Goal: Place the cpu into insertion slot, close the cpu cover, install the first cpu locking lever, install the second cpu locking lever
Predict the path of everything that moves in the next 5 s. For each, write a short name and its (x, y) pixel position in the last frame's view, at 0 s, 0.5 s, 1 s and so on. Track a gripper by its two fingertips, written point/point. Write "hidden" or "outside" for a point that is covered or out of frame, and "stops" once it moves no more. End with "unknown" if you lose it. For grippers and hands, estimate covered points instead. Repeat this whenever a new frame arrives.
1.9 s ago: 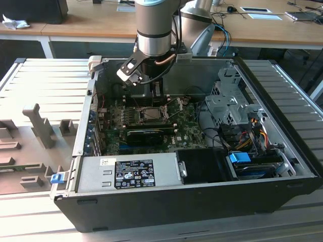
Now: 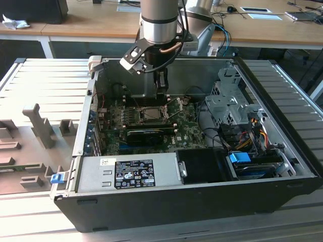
gripper: (160, 100)/(160, 100) (161, 98)/(161, 98) (163, 97)/(163, 96) (164, 94)/(164, 94) (166, 91)/(166, 91) (169, 90)/(169, 90) (177, 91)/(177, 91) (177, 96)/(177, 96) (178, 98)/(178, 97) (183, 100)/(183, 100) (184, 101)/(184, 101)

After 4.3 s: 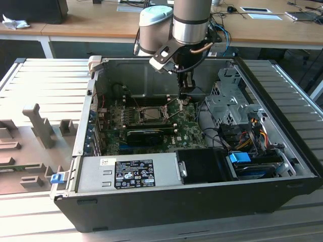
gripper: (182, 99)/(182, 99) (184, 101)/(184, 101) (184, 101)/(184, 101) (186, 101)/(186, 101) (189, 102)/(189, 102) (190, 105)/(190, 105) (189, 107)/(189, 107) (187, 107)/(187, 107) (185, 107)/(185, 107) (180, 107)/(180, 107) (175, 107)/(175, 107)

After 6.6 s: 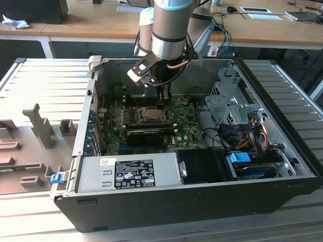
gripper: (160, 110)/(160, 109) (155, 110)/(155, 110) (153, 110)/(153, 110) (152, 110)/(152, 110) (152, 108)/(152, 108) (152, 104)/(152, 104) stops

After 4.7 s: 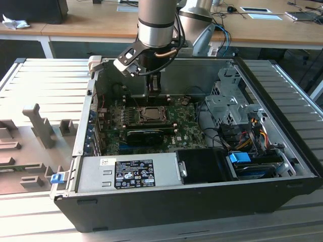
gripper: (152, 103)/(152, 102) (152, 102)/(152, 102) (152, 100)/(152, 100) (152, 99)/(152, 99) (152, 99)/(151, 99) (152, 99)/(152, 99) (155, 99)/(155, 99) stops

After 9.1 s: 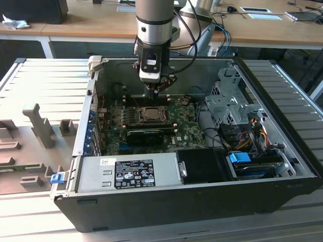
gripper: (154, 98)/(154, 98) (153, 98)/(153, 98) (153, 98)/(153, 98) (153, 98)/(153, 98) (153, 98)/(152, 98) (152, 98)/(152, 98) (151, 98)/(151, 98) (149, 99)/(149, 99) (140, 99)/(140, 99) (133, 100)/(133, 100) (131, 100)/(131, 100)

